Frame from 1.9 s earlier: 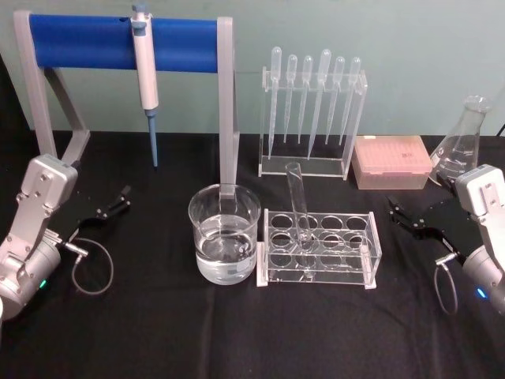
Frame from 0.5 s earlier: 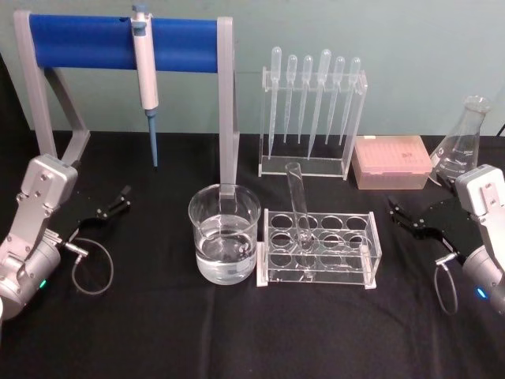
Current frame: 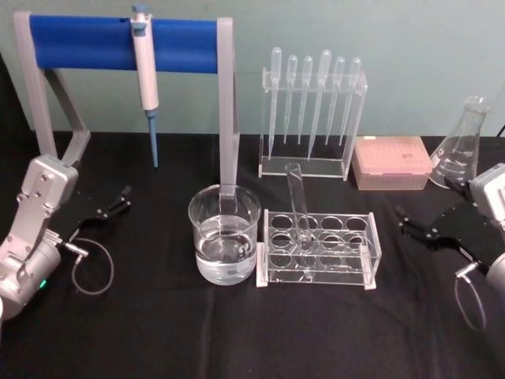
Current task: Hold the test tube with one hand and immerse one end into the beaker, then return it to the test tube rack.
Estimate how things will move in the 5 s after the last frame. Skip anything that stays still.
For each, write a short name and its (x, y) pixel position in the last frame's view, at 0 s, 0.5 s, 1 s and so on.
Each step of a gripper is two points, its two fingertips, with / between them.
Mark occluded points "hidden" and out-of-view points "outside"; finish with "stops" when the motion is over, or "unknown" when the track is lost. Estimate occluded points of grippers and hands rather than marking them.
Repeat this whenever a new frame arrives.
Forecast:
clear glass test tube: (301, 221) (301, 221) (301, 221) (301, 221) (301, 222) (309, 198) (314, 184) (317, 175) stops
robot's right gripper: (400, 213)/(445, 183) (333, 237)/(367, 195) (284, 222)/(316, 183) (272, 212)/(298, 184) (281, 204)/(292, 193) (293, 181)/(301, 174) (303, 155)/(312, 148) stops

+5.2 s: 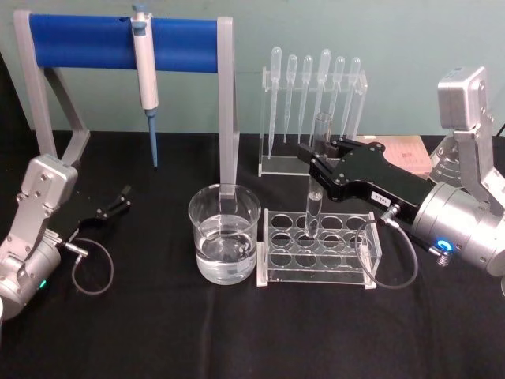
clear glass test tube: (317, 175) (317, 175) (317, 175) (317, 175) (299, 154) (250, 147) (228, 181) (226, 205) stops
robot's right gripper: (304, 154)/(313, 147) (304, 154)/(313, 147) (304, 154)/(313, 147) (304, 154)/(313, 147) (289, 135)/(298, 127) (229, 122)/(239, 113) (210, 163)/(219, 155) (212, 185)/(221, 177) stops

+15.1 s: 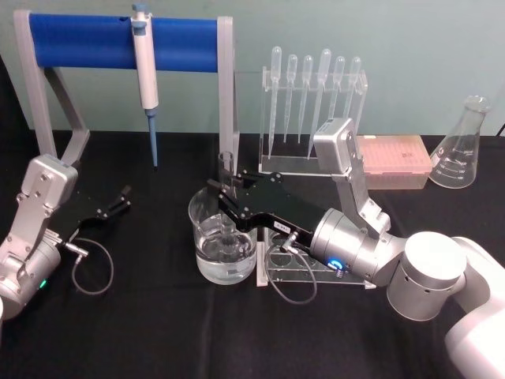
clear glass test tube: (227, 208) (228, 163) (270, 134) (299, 146) (303, 172) (307, 197) (305, 209) (302, 217) (301, 222) stops
robot's right gripper: (212, 188)/(220, 180) (208, 141)/(217, 131) (263, 95)/(273, 86) (297, 143)/(306, 135) (298, 165)/(307, 157) (294, 182)/(303, 174) (289, 198)/(297, 189) (288, 213)/(309, 190) (354, 223)/(394, 194) (395, 209)/(442, 192) (395, 208)/(442, 191)

